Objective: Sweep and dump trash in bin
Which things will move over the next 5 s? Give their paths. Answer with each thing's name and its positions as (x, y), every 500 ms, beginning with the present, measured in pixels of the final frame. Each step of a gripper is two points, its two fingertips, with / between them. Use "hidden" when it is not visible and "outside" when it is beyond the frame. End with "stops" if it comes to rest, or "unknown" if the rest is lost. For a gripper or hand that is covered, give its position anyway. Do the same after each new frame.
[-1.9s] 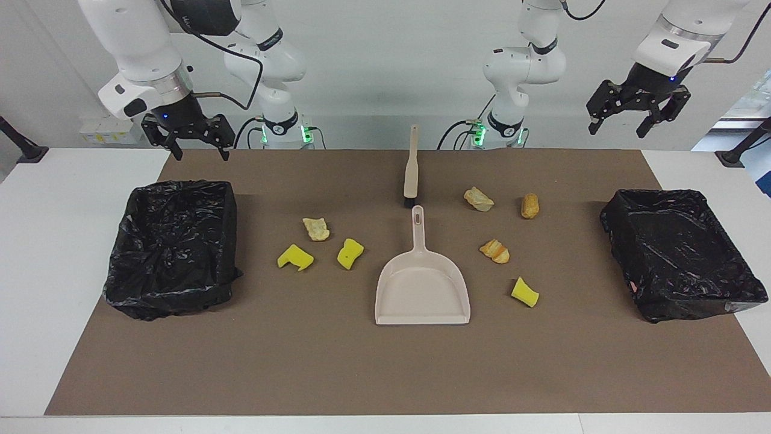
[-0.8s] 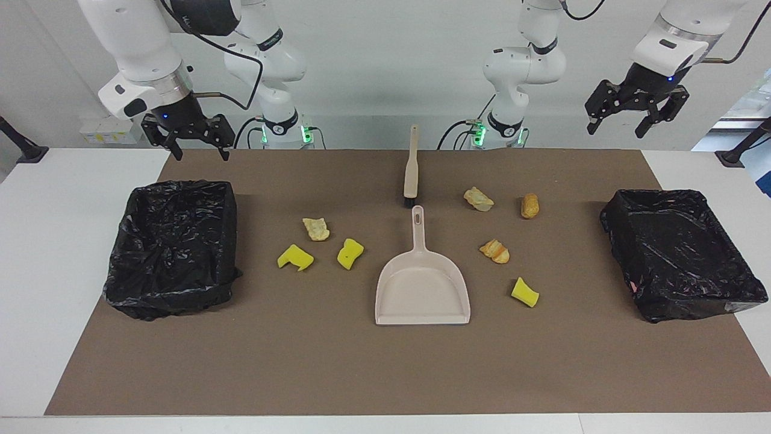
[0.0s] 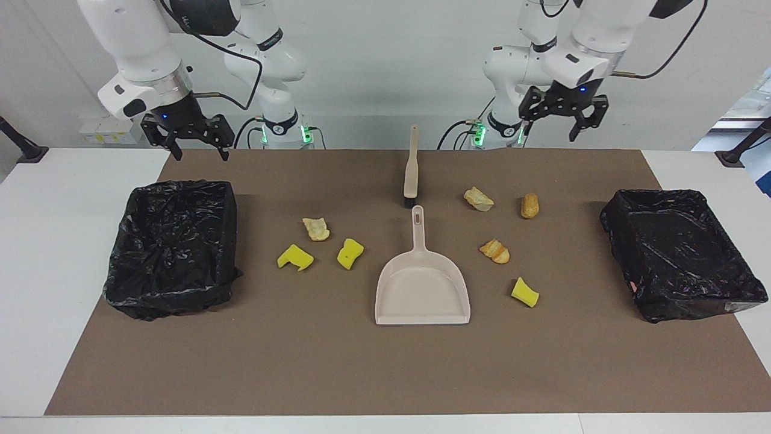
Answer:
beige dustpan: (422, 280) (422, 280) (422, 280) (422, 280) (422, 280) (422, 280) (422, 280) (422, 280) (422, 281) (415, 278) (405, 273)
beige hand brush: (411, 170) (411, 170) (411, 170) (413, 172) (432, 175) (456, 181) (535, 209) (560, 215) (562, 199) (542, 194) (513, 198)
golden oval bun: (530, 206) (530, 206) (530, 206) (530, 206) (530, 206) (530, 206) (530, 206) (530, 206) (530, 206) (521, 210) (507, 217)
left gripper: (178, 160)/(227, 160) (181, 165)/(229, 164) (247, 207)/(291, 203) (255, 210)/(298, 207) (266, 212)/(309, 209) (293, 215)/(335, 212) (379, 221)/(417, 219) (400, 225)/(436, 224) (407, 227)/(426, 227) (392, 226)/(403, 224) (365, 223)/(375, 217)
right gripper: (525, 137)/(571, 141) (443, 140)/(485, 143) (409, 148)/(441, 151) (418, 152)/(431, 154) (431, 152)/(442, 153) (450, 157)/(461, 157) (518, 185)/(529, 181) (540, 193)/(551, 189) (536, 184)/(545, 178) (516, 182)/(524, 176) (489, 186)/(497, 180)

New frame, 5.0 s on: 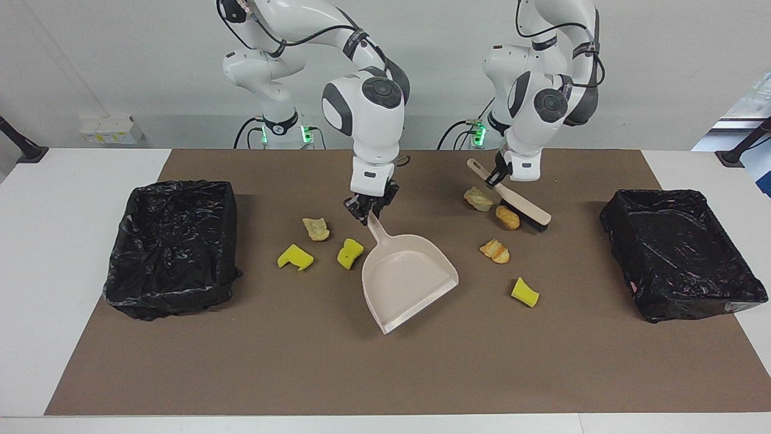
beige dustpan: (405, 274) (402, 258) (402, 239) (403, 230) (403, 230) (402, 230) (402, 232) stops
beige hand brush: (513, 198) (511, 208) (497, 185) (488, 200) (478, 213) (465, 213) (469, 214) (514, 240) (560, 281) (561, 290) (495, 261)
striped bread roll: (478, 199) (478, 199) (478, 199) (490, 222) (494, 233) (485, 235) (468, 237) (460, 239) (460, 239) (460, 239) (451, 224)
golden oval bun: (507, 217) (500, 229) (500, 230) (508, 244) (493, 261) (487, 265) (487, 265) (487, 265) (487, 265) (487, 265) (463, 242)
small striped croissant: (495, 251) (495, 251) (495, 251) (496, 261) (486, 282) (483, 288) (483, 288) (483, 288) (483, 288) (483, 288) (457, 277)
yellow sponge wedge: (525, 292) (525, 292) (525, 292) (525, 292) (525, 292) (525, 292) (525, 292) (525, 292) (525, 292) (525, 292) (478, 261)
left gripper: (365, 223)/(376, 217) (351, 224)/(358, 217) stops
right gripper: (489, 186)/(498, 180) (487, 196)/(495, 190) (471, 175)/(479, 168) (464, 192)/(472, 186) (462, 196)/(472, 193) (456, 190)/(467, 189) (463, 187)/(475, 187) (507, 210)/(520, 210) (555, 248)/(568, 249) (558, 258)/(570, 260) (499, 233)/(510, 235)

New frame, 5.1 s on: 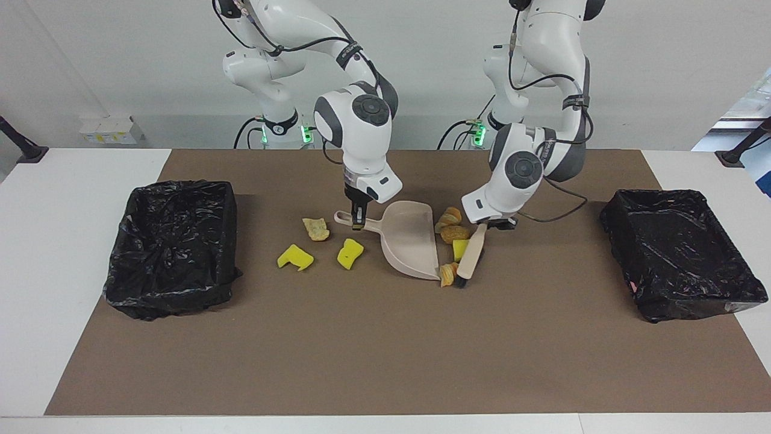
beige dustpan: (402, 237) (398, 239) (396, 237) (396, 220) (396, 213) (394, 213) (386, 218) (368, 222) (327, 229) (206, 227) (144, 212)
beige hand brush: (472, 251) (441, 229) (435, 210) (456, 177) (447, 182) (420, 189) (423, 184) (448, 191) (467, 196) (467, 187) (430, 172)
striped bread roll: (448, 219) (442, 213) (444, 204) (442, 203) (430, 203) (405, 205) (395, 210) (381, 214) (345, 218) (229, 215) (171, 206)
golden oval bun: (454, 234) (449, 223) (447, 222) (446, 222) (440, 226) (428, 234) (418, 238) (403, 242) (362, 251) (229, 254) (173, 243)
small striped croissant: (448, 274) (416, 261) (398, 253) (400, 234) (400, 228) (399, 229) (390, 234) (374, 240) (330, 249) (200, 245) (142, 232)
yellow sponge wedge: (461, 250) (426, 233) (403, 223) (400, 205) (396, 200) (389, 201) (382, 205) (366, 207) (330, 210) (216, 205) (158, 193)
left gripper: (358, 229)/(360, 218) (355, 230)/(356, 220) (352, 230)/(355, 219) (355, 218)/(358, 207) (354, 213)/(357, 203) (352, 213)/(354, 203) (340, 220)/(342, 208) (313, 223)/(314, 211) (264, 224)/(265, 212) (127, 209)/(133, 197) (63, 190)/(69, 181)
right gripper: (478, 224)/(489, 227) (444, 207)/(455, 210) (430, 188)/(440, 188) (436, 160)/(446, 157) (429, 163)/(440, 159) (415, 168)/(427, 168) (419, 160)/(431, 160) (441, 166)/(453, 165) (458, 172)/(470, 170) (459, 163)/(470, 163) (425, 151)/(436, 151)

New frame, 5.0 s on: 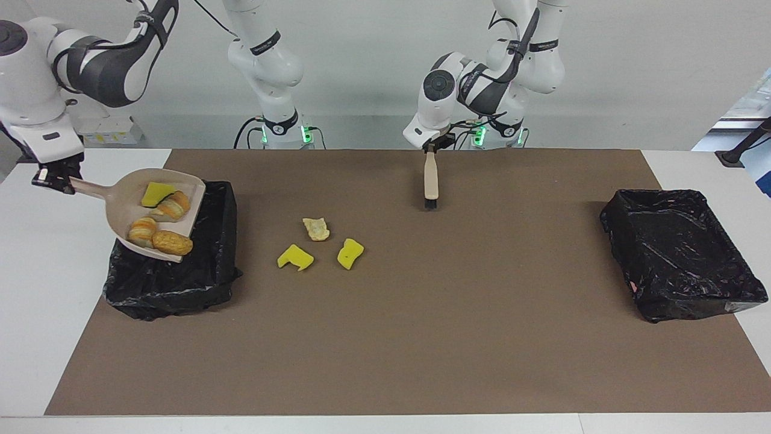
beige dustpan: (145, 212) (128, 217) (136, 203) (180, 212) (210, 235) (263, 260) (369, 279) (427, 291) stops
striped bread roll: (171, 206) (162, 218) (189, 233) hidden hidden (189, 233) stops
golden oval bun: (172, 242) (183, 259) (202, 248) (202, 248) hidden (202, 248) stops
small striped croissant: (142, 231) (134, 242) (182, 260) (182, 260) hidden (182, 260) stops
yellow sponge wedge: (158, 193) (150, 203) (181, 216) hidden hidden (173, 218) stops
left gripper: (64, 190)/(70, 181) (50, 190)/(57, 180) (71, 164)/(80, 155) (119, 165)/(131, 158) (173, 172)/(187, 168) (239, 194)/(255, 191) (355, 219)/(368, 219) (414, 234)/(437, 234) (419, 213)/(454, 214) (417, 173)/(452, 175) (410, 152)/(436, 153)
right gripper: (425, 151)/(436, 151) (423, 152)/(434, 152) (418, 156)/(433, 157) (417, 158)/(447, 161) (458, 154)/(497, 160) (516, 146)/(561, 151) (553, 138)/(601, 146) (569, 134)/(617, 143) stops

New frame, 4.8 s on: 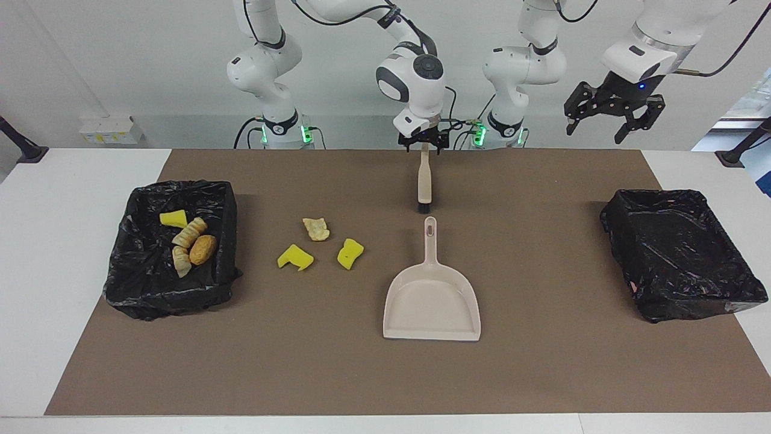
beige hand brush: (424, 176) (424, 176) (414, 175) (366, 184) (300, 205) (285, 216) (296, 217) (297, 215) (296, 213) (298, 211) (309, 209)
notched yellow sponge: (295, 257) (295, 257) (295, 257) (295, 257) (295, 257) (297, 257) (309, 258) (315, 267) stops
left gripper: (407, 152)/(440, 153) (415, 152)/(429, 152) (411, 150)/(423, 151) (370, 157)/(382, 158) (305, 175)/(317, 176) (280, 185)/(292, 184) (285, 187)/(297, 186) (287, 185)/(299, 184) (286, 183)/(298, 182) (286, 183)/(299, 181) (296, 181)/(309, 179)
right gripper: (569, 134)/(617, 143) (569, 134)/(617, 143) (569, 134)/(617, 143) (569, 134)/(617, 143) (569, 134)/(617, 143) (537, 142)/(585, 153) (476, 172)/(521, 182) (430, 237)/(469, 243) (420, 250)/(458, 257) (428, 253)/(447, 257) (443, 241)/(456, 244)

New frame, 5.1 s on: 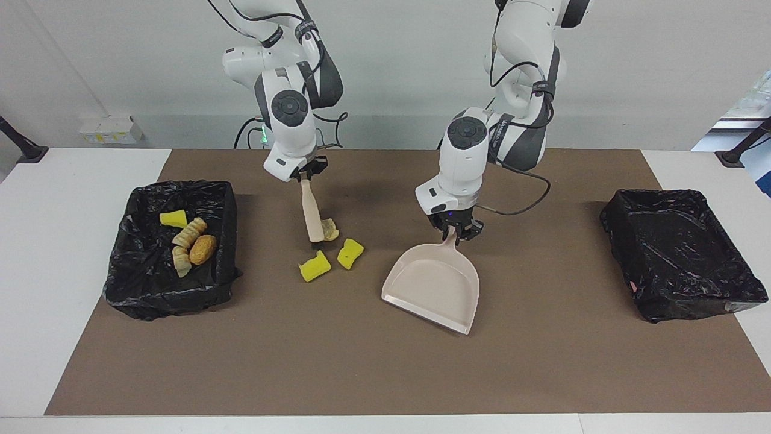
beige dustpan: (435, 282) (442, 262) (436, 249) (430, 240) (428, 237) stops
beige hand brush: (311, 209) (297, 211) (290, 214) (286, 226) (288, 245) (305, 237) (294, 229) (304, 224) (350, 224) (391, 220) (320, 229)
pale pastry piece: (325, 229) (325, 229) (325, 229) (324, 229) (324, 229) (324, 229) (327, 227) (329, 228) (366, 223) (423, 222) (424, 222)
notched yellow sponge: (314, 266) (307, 270) (302, 271) (299, 271) (300, 271) (315, 266) (305, 257) (299, 257) (294, 261) stops
yellow sponge chunk: (351, 253) (351, 253) (351, 253) (351, 253) (351, 253) (351, 253) (361, 252) (363, 252) (381, 247) (430, 248) (432, 248)
left gripper: (298, 181)/(311, 178) (288, 181)/(301, 181) (281, 182)/(294, 182) (274, 195)/(287, 194) (270, 218)/(283, 215) (289, 212)/(301, 208) (281, 199)/(294, 197) (295, 196)/(307, 194) (341, 197)/(354, 196) (383, 190)/(396, 189) (317, 198)/(330, 198)
right gripper: (445, 239)/(458, 242) (469, 229)/(479, 235) (466, 222)/(473, 230) (463, 216)/(467, 226) stops

